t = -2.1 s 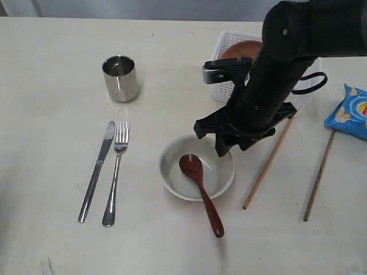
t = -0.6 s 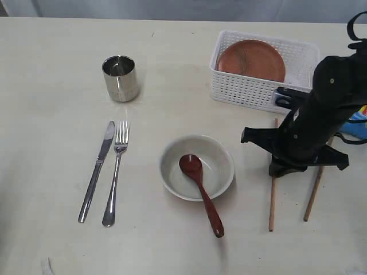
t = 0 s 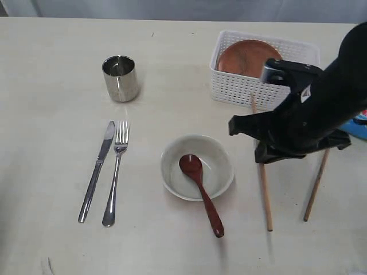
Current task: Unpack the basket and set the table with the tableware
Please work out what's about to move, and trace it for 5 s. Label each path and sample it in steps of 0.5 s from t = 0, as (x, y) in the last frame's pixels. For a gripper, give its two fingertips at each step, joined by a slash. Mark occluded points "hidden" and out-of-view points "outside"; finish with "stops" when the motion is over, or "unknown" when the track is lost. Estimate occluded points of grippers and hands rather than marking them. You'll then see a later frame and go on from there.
light wooden chopstick: (261, 162) (201, 158) (189, 180) (187, 175) (185, 172) stops
darker wooden chopstick: (322, 170) (322, 170) (322, 170) (322, 170) (322, 170) (322, 170) (322, 170) (324, 170) (309, 170) (282, 169) (216, 146)
robot's right gripper: (259, 158)/(262, 159) (197, 160)/(201, 161) (187, 175)/(191, 176) (184, 170)/(188, 170) (172, 162)/(198, 163) (256, 140)/(286, 134) (327, 155)/(355, 164) (314, 174)/(338, 183) (322, 175)/(325, 176) (281, 168)/(285, 168) (213, 144)/(217, 144)

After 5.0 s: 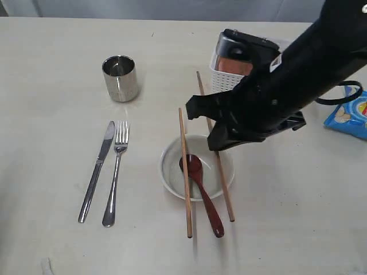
light wooden chopstick: (185, 172) (184, 172) (184, 172) (187, 172) (187, 172) (187, 172) (187, 172) (191, 171) (196, 169) stops
darker wooden chopstick: (216, 146) (199, 163) (194, 163) (193, 163) (193, 163) (193, 163) (193, 163) (195, 162) stops
dark red wooden spoon: (202, 191) (203, 191) (204, 192) (204, 191) (204, 191) (204, 191) (204, 191) (211, 188) (219, 184) stops
robot's right gripper: (213, 144)/(217, 144) (198, 165)/(201, 165) (191, 162)/(195, 163) (182, 161)/(203, 163) (169, 160)/(196, 156) (171, 162)/(198, 156) (179, 167)/(206, 160) (184, 169)/(201, 164) (180, 170)/(205, 163) (178, 143)/(209, 134) (244, 109)/(245, 109)

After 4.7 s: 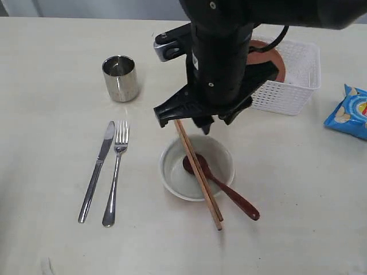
light wooden chopstick: (196, 169) (196, 169) (192, 171) (186, 173) stops
darker wooden chopstick: (197, 162) (197, 162) (194, 164) (189, 166) stops
dark red wooden spoon: (219, 184) (219, 184) (214, 186) (207, 191) stops
white bowl: (197, 168) (197, 168) (194, 169) (189, 171) stops
round brown plate: (251, 66) (251, 66) (251, 66) (251, 66) (251, 66) (251, 66) (251, 66) (251, 66) (249, 66) (254, 53) (250, 21)
robot's right gripper: (205, 130)/(227, 120) (258, 127)/(258, 127) (240, 146)/(240, 146) (221, 158)/(221, 158) (224, 131)/(227, 131) (268, 51)/(293, 54) (277, 70)/(297, 72) (263, 67)/(281, 67) (264, 66)/(273, 66) (270, 49)/(275, 49) outside

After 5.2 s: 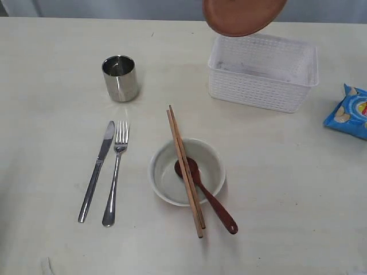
round brown plate: (245, 3) (219, 52) (215, 82) (227, 90) (231, 83) (205, 89) (191, 94) (187, 99) (184, 101) (183, 105) (195, 104)
white plastic basket: (263, 71) (263, 71) (263, 71) (268, 65) (277, 58) (280, 56) stops
robot's right gripper: outside (250, 40)/(254, 44) (239, 86)/(244, 89) (256, 85)/(262, 87) (270, 76)/(275, 78) (231, 91)/(236, 93) (217, 94)/(222, 96) (214, 94)/(229, 100) (205, 94)/(220, 96) (210, 105)/(222, 106) (222, 101)/(224, 101)

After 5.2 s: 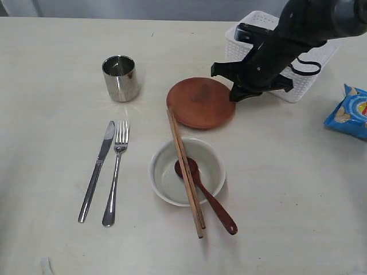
blue chip bag: (358, 114) (358, 114) (358, 114) (358, 114) (358, 114) (359, 114) (360, 114) (361, 114) (353, 112) (351, 111) (349, 112)
robot's right gripper: (232, 100)/(234, 100) (233, 100)/(235, 100) (225, 88)/(243, 91) (219, 50)/(219, 50) (306, 60)/(306, 60) outside outside outside outside outside (350, 112)/outside

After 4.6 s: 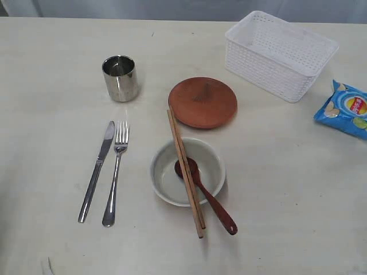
blue chip bag: (351, 111) (349, 112) (352, 101) (327, 73) (240, 71) (200, 80) (200, 90) (201, 97) (201, 99) stops
robot's right gripper: outside (350, 112)/outside (363, 113)/(363, 114) (348, 71)/(349, 71) (243, 73)/(244, 73) (208, 76)/(208, 76) (206, 81)/(211, 83) (195, 77)/(213, 82) (203, 77)/(222, 80) (222, 84)/(222, 84) (223, 95)/(223, 95)

